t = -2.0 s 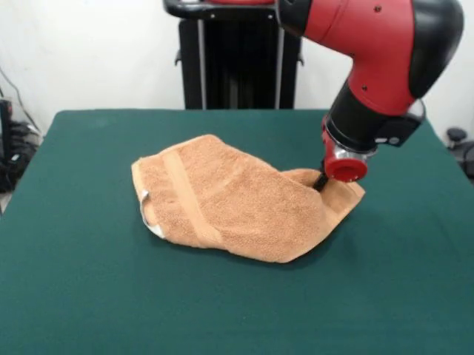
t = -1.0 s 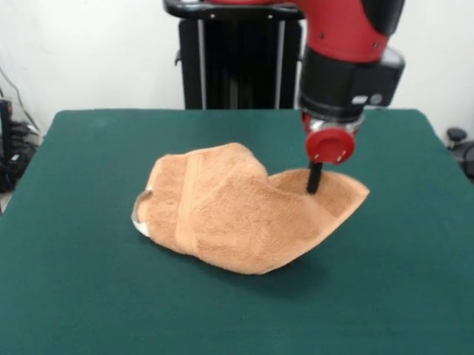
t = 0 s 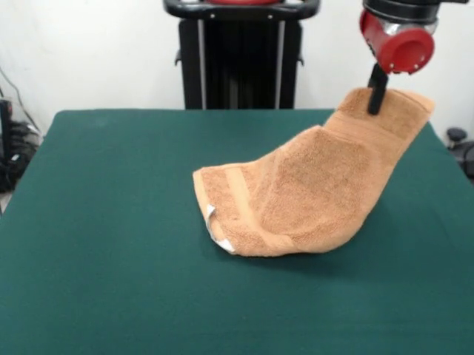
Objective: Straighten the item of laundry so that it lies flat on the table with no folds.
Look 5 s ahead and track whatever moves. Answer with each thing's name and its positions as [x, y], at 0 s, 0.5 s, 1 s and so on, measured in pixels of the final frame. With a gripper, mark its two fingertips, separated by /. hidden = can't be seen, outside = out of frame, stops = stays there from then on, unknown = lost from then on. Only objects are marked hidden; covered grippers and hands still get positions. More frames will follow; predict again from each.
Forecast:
orange towel: [315, 184] [313, 199] [302, 218] [298, 220] [299, 220] stops
gripper: [369, 112]/[369, 112] [365, 141]/[365, 141] [352, 188]/[352, 188] [345, 210]/[338, 191] [350, 214]/[343, 195] [360, 193]/[353, 174] [369, 155]/[362, 136] [385, 141]/[375, 123] [332, 159]/[324, 140] [274, 182]/[268, 162] [259, 186]/[253, 167]

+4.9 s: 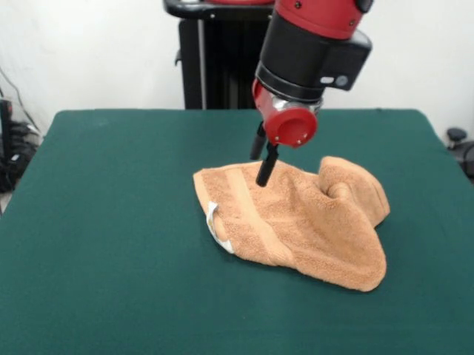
gripper: [258, 183]/[253, 163] [262, 212]/[256, 191] [258, 232]/[253, 212] [256, 232]/[252, 212] [253, 210]/[249, 191] [231, 175]/[227, 157] [222, 188]/[216, 170] [221, 188]/[215, 170] [219, 187]/[216, 179] [213, 187]/[213, 187] [212, 187]/[212, 187]

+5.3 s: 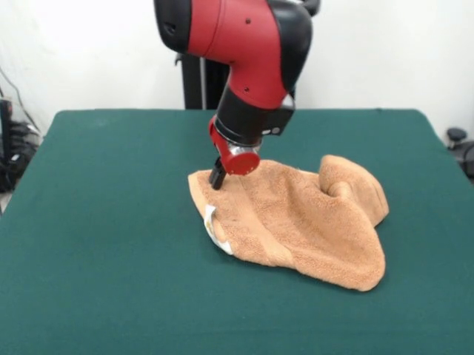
gripper: [212, 187]/[212, 187] [206, 188]/[206, 188] [203, 188]/[203, 188] [202, 185]/[202, 185] [192, 164]/[192, 164] [188, 148]/[188, 148] [192, 148]/[192, 148] [187, 146]/[180, 131] [188, 150]/[182, 134] [198, 159]/[192, 143] [190, 176]/[184, 160]

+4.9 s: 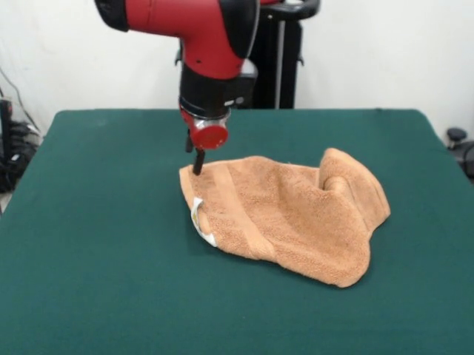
gripper: [193, 174]/[187, 157] [180, 189]/[176, 172] [192, 206]/[186, 189] [194, 207]/[188, 189] [194, 207]/[187, 189] [191, 210]/[185, 192] [191, 210]/[184, 191] [189, 210]/[184, 190] [183, 202]/[178, 183] [178, 185]/[173, 166] [186, 190]/[180, 171]

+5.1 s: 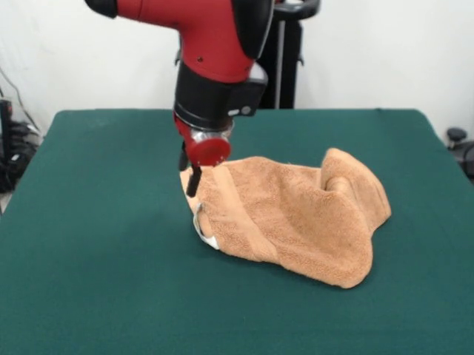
gripper: [188, 193]/[182, 174] [205, 220]/[198, 200] [210, 239]/[203, 219] [211, 245]/[204, 225] [211, 245]/[204, 224] [211, 244]/[203, 224] [211, 241]/[204, 221] [211, 238]/[203, 219] [211, 240]/[203, 221] [211, 241]/[203, 222] [206, 232]/[206, 232]

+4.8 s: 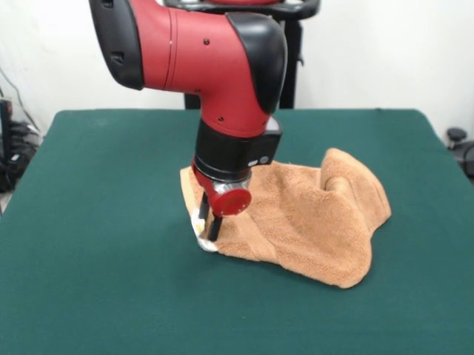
orange towel: [293, 214] [292, 215] [288, 215] [275, 219] [256, 220] [250, 217] stops
gripper: [210, 241]/[203, 223] [206, 232]/[206, 232] [201, 228]/[201, 228] [175, 214]/[175, 214] [149, 188]/[149, 188] [159, 187]/[159, 187] [159, 192]/[153, 184] [159, 194]/[148, 178] [159, 189]/[148, 173] [150, 181]/[142, 166] [155, 193]/[148, 178]

